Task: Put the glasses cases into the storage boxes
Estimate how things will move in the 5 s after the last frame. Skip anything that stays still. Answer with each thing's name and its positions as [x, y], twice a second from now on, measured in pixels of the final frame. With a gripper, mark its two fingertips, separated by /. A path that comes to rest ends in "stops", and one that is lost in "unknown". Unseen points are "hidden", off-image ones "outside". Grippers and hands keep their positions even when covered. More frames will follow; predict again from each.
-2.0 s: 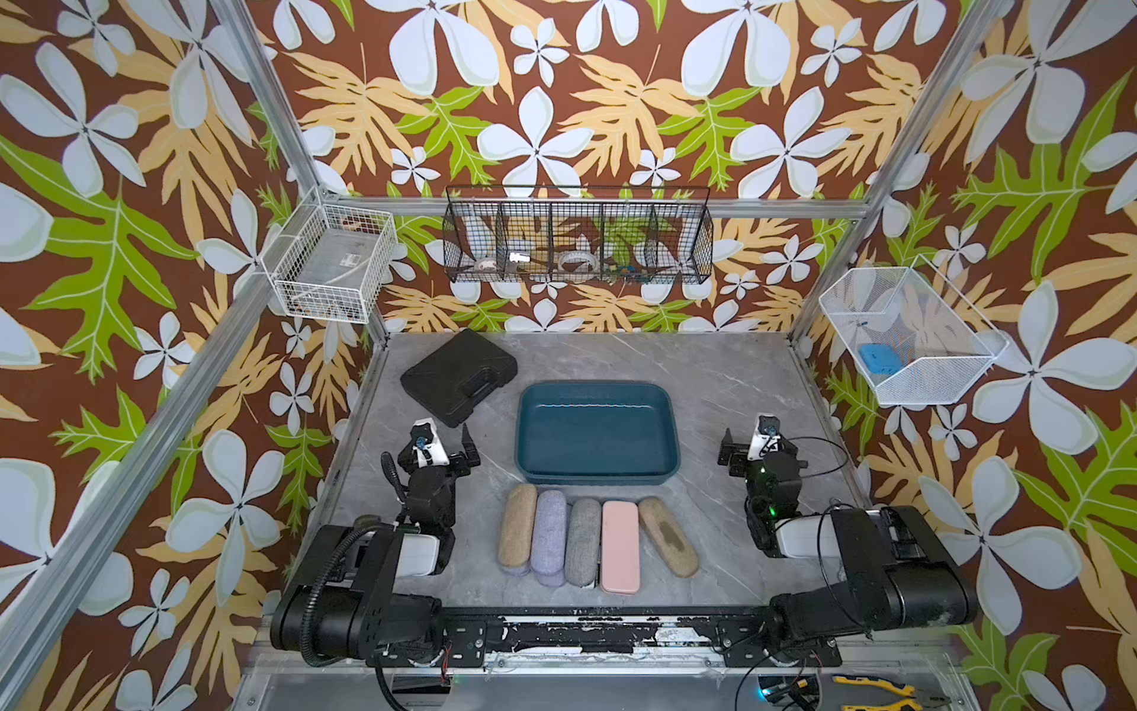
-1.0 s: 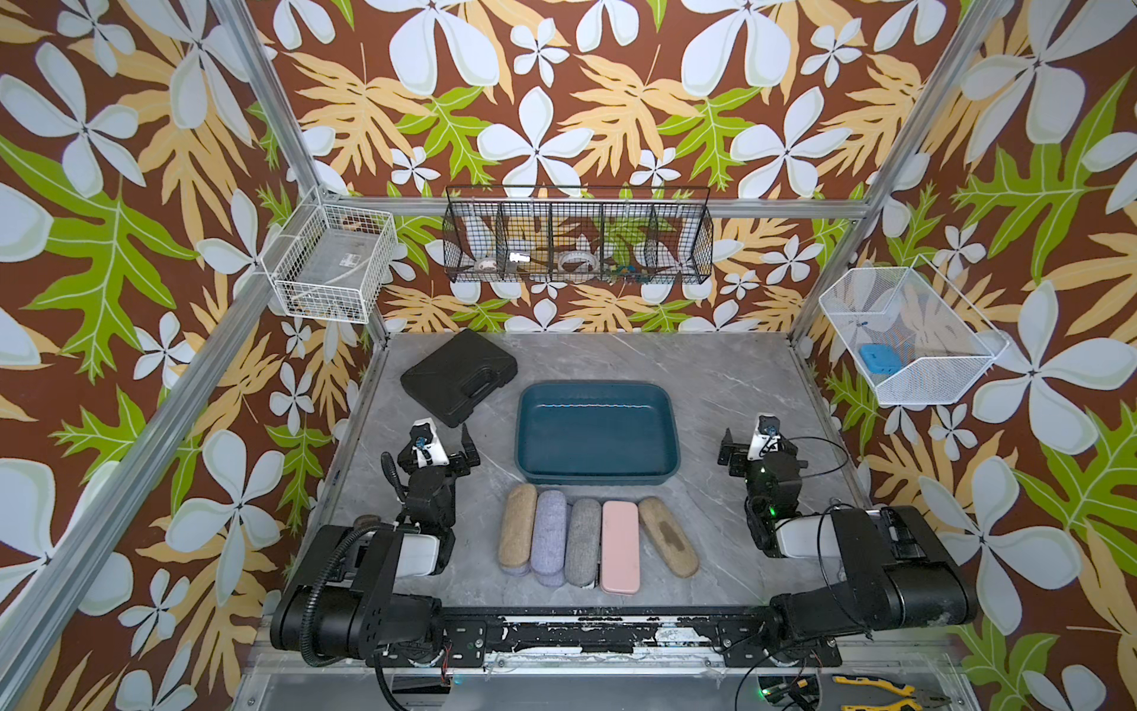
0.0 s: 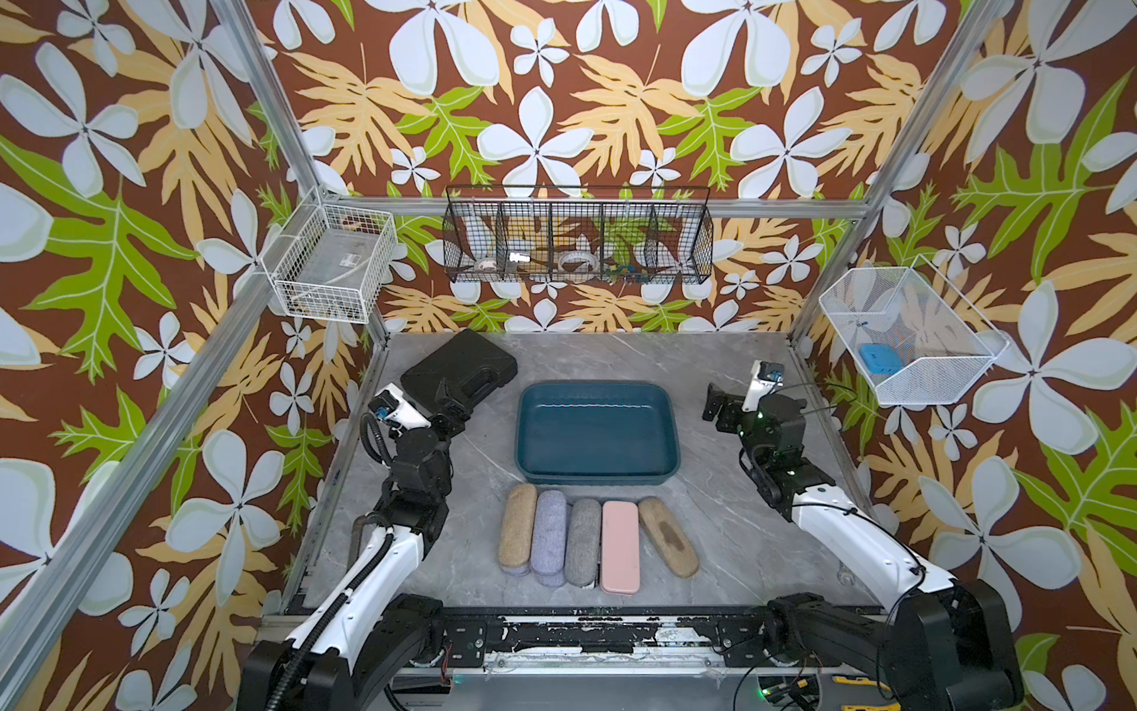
brown glasses case with dark mark: [668, 537] [668, 537] [668, 537] [668, 537] [668, 537] [668, 537] [677, 539] [680, 540] [681, 540] [685, 540] [693, 515]
robot's left gripper: [414, 402]/[447, 381] [464, 422]/[496, 408] [468, 414]/[501, 401] [470, 415]/[503, 404] [472, 419]/[505, 407] stops
robot's right gripper: [710, 386]/[755, 394] [649, 478]/[687, 470] [654, 523]/[692, 514] [647, 541]/[682, 529] [650, 547]/[683, 537] [654, 547]/[680, 538] [670, 537]/[699, 535] [663, 533]/[705, 532] [664, 540]/[694, 537] [666, 542]/[692, 539] [678, 520]/[705, 519]

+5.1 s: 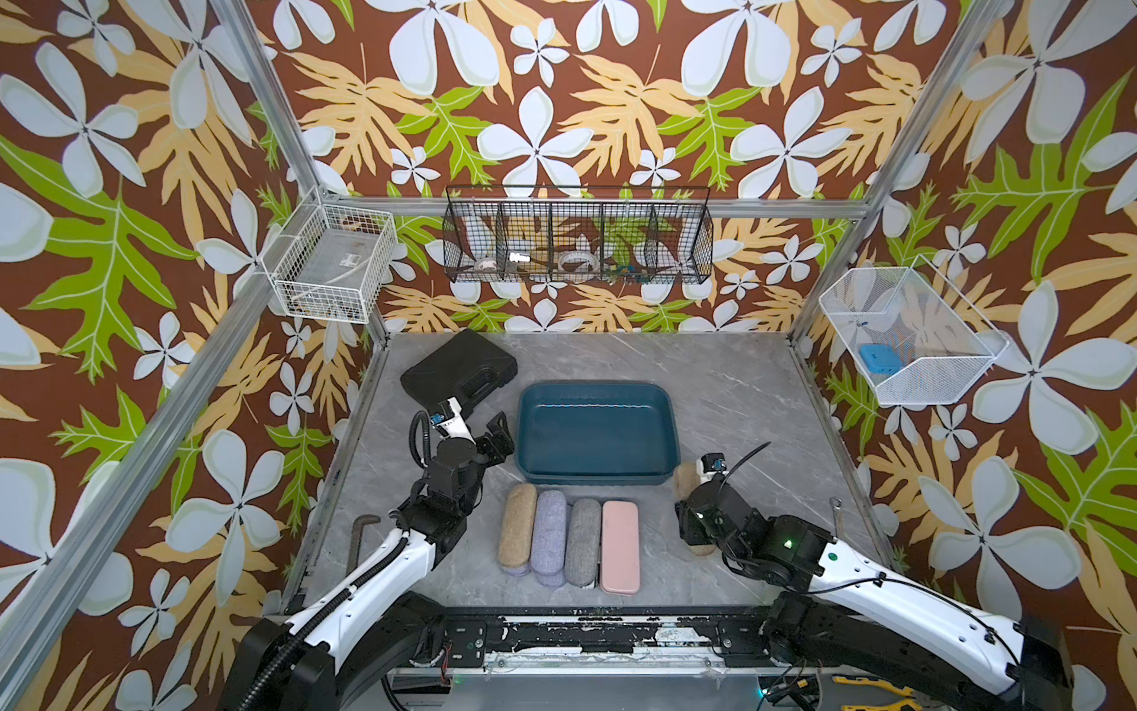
brown glasses case with dark mark: [695, 508] [657, 457] [637, 431] [640, 436] stops
robot's left gripper: [470, 427]/[503, 415] [467, 436]/[500, 423] [464, 441]/[497, 428] [465, 442]/[498, 429] [464, 443]/[497, 430] [475, 454]/[506, 441] [475, 447]/[506, 433] [475, 444]/[506, 429] [473, 445]/[503, 430] stops
robot's right gripper: [676, 507]/[704, 506] [633, 448]/[660, 444] [621, 427]/[647, 423] [630, 434]/[657, 430] [631, 433]/[659, 429] [633, 415]/[664, 413] [614, 477]/[651, 471] [600, 524]/[639, 515] [602, 544]/[637, 535] stops

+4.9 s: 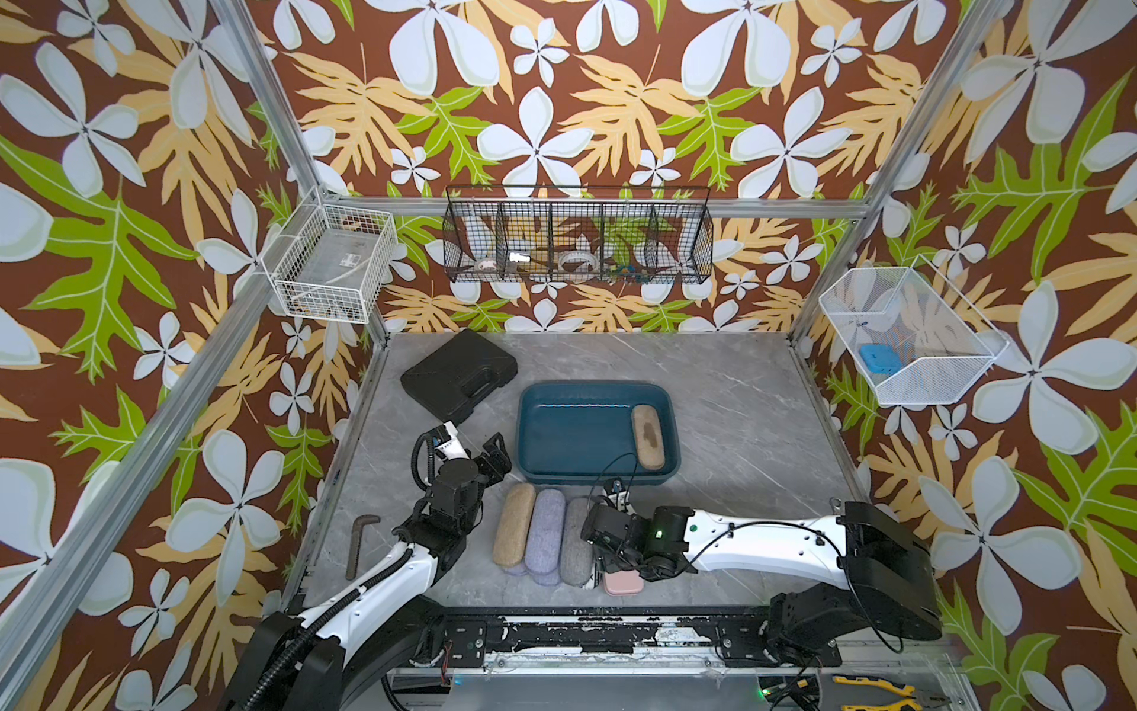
pink glasses case: [622, 547] [629, 542] [632, 496] [623, 442] stops
robot's left gripper: [470, 451]/[500, 436] [470, 450]/[501, 435] [467, 449]/[499, 434] [469, 446]/[501, 431] [470, 446]/[502, 431] [471, 445]/[503, 430] [472, 444]/[505, 430] [474, 445]/[505, 432] [489, 474]/[519, 461] [497, 503]/[528, 491] [499, 513]/[529, 502]
robot's right gripper: [598, 548]/[633, 539] [607, 542]/[636, 535] [615, 501]/[644, 495] [605, 437]/[634, 433] [601, 428]/[628, 424] [601, 437]/[628, 432] [601, 437]/[631, 433] [606, 418]/[638, 414] [618, 422]/[652, 419] stops

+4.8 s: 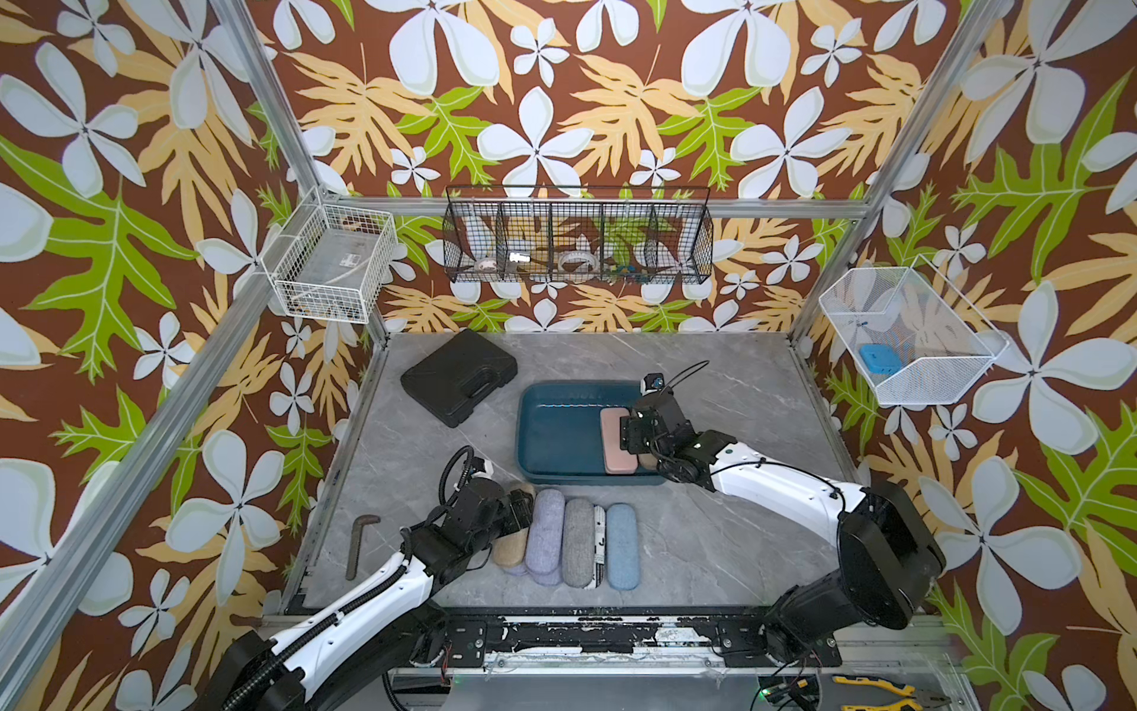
tan fabric glasses case: [513, 524] [510, 528] [510, 528] [510, 528] [509, 529] [507, 531] [508, 531] [508, 531] [507, 531] [506, 531] [501, 503]

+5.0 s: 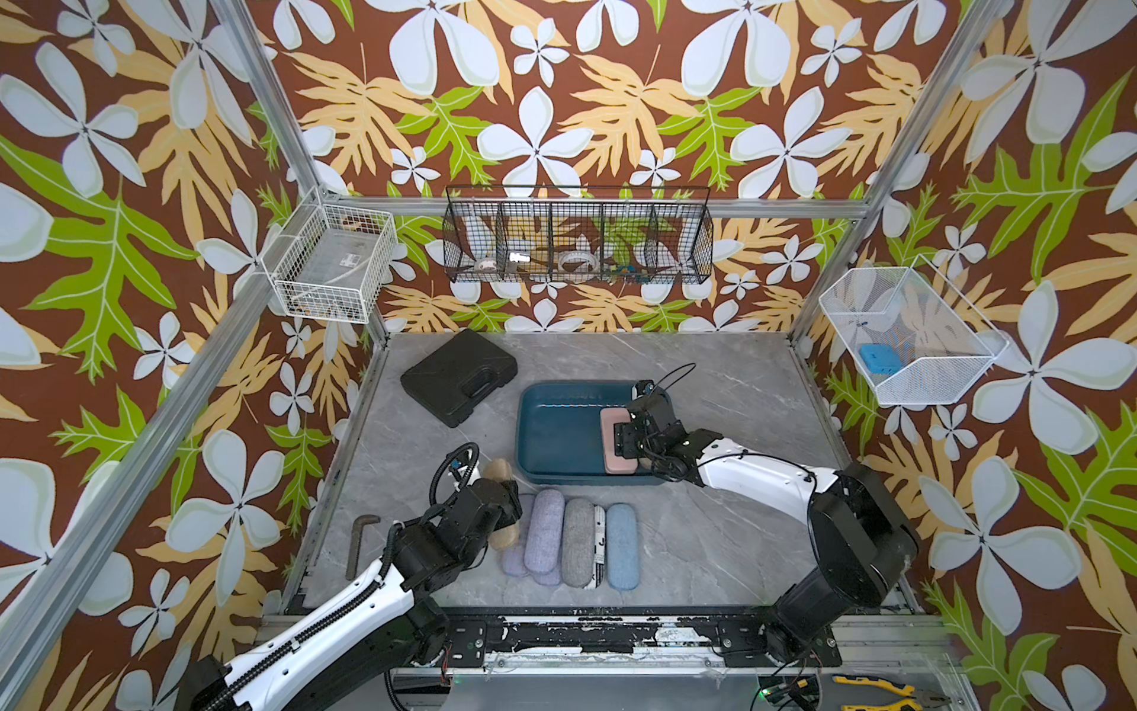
tan fabric glasses case: [501, 503] [531, 479] [560, 456] [590, 432] stops
robot's left gripper: [489, 496]/[516, 486] [529, 435]/[557, 427] [572, 415]/[600, 410] [576, 425]/[602, 421] [577, 428]/[602, 424] [578, 429]/[604, 424] [580, 418]/[610, 412] [567, 412]/[600, 404] [536, 462]/[571, 457] [530, 496]/[567, 492] [528, 511]/[565, 508]
robot's right gripper: [615, 432]/[648, 430] [647, 414]/[682, 414] [687, 419]/[724, 424] [695, 428]/[732, 433] [694, 429]/[731, 434] [692, 428]/[729, 433] [691, 428]/[727, 433] [688, 427]/[724, 432] [682, 423]/[717, 428] [675, 423]/[710, 426] [672, 421]/[706, 425]

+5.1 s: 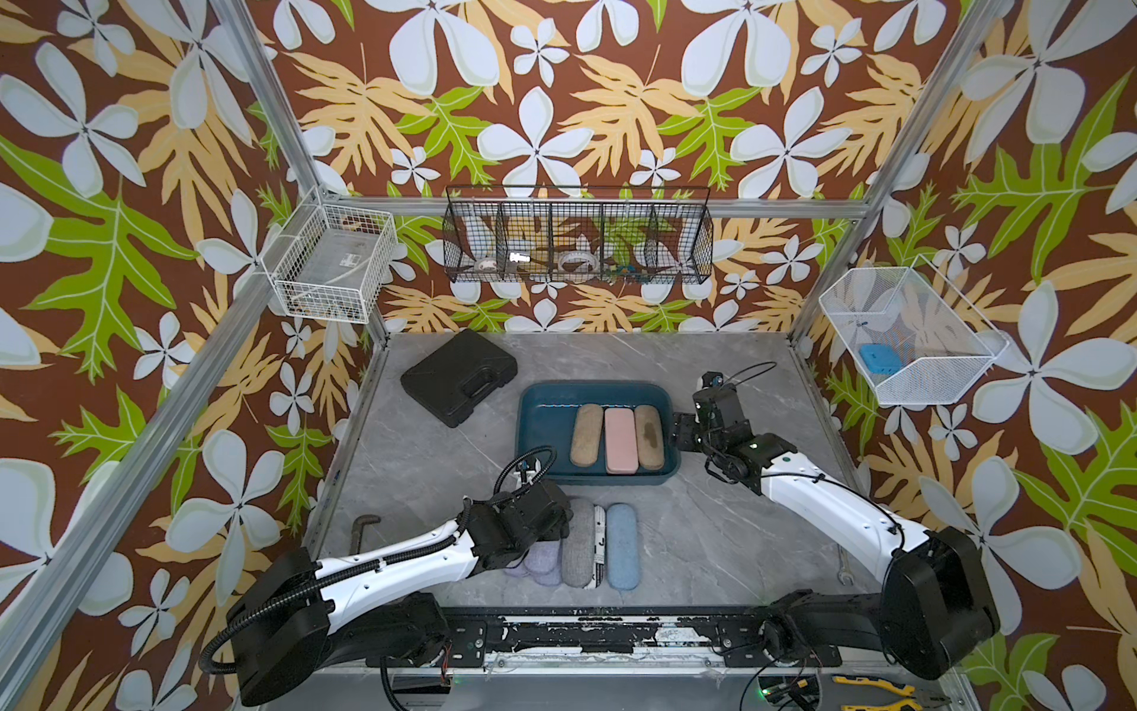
lavender fabric glasses case: [545, 531] [545, 531] [547, 531] [549, 521] [555, 485] [559, 452] [558, 432] stops
robot's left gripper: [528, 512]/[565, 510] [527, 517]/[563, 515] [531, 521]/[563, 520] [530, 509]/[560, 506] [540, 474]/[571, 470] [544, 436]/[573, 432] [543, 420]/[571, 418] [549, 422]/[575, 421] stops

